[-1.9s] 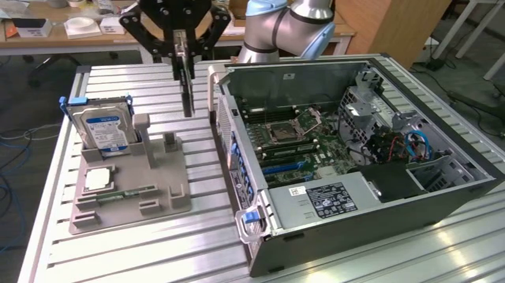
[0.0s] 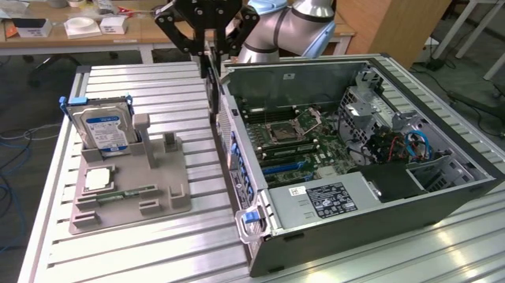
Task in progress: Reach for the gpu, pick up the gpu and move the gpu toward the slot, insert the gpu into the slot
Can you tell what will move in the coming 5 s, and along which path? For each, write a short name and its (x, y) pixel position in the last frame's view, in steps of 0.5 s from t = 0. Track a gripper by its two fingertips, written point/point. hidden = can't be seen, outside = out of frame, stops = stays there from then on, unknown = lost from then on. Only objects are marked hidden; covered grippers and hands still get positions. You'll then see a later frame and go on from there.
graphics card: (211, 79) (226, 78) (241, 77) (253, 76) (266, 76) (280, 75) (292, 75) (304, 74) (314, 73) (321, 73) (327, 72)
gripper: (214, 77)/(204, 78) (227, 76)/(217, 77) (241, 75)/(231, 76) (253, 74)/(244, 75) (266, 73)/(257, 74) (279, 72)/(270, 73) (292, 71)/(283, 72) (304, 70)/(295, 71) (316, 69)/(307, 70) (327, 69)/(319, 69) (338, 68)/(330, 68)

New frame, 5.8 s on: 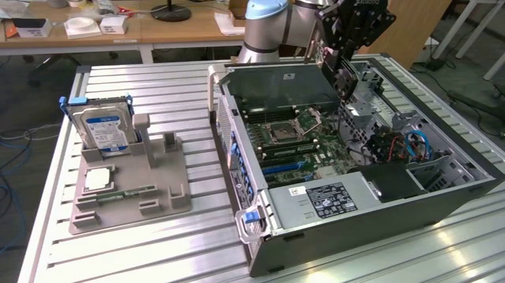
graphics card: (337, 72) (337, 72) (337, 72) (336, 71) (335, 71) (334, 70) (333, 69) (332, 68) (330, 67) stops

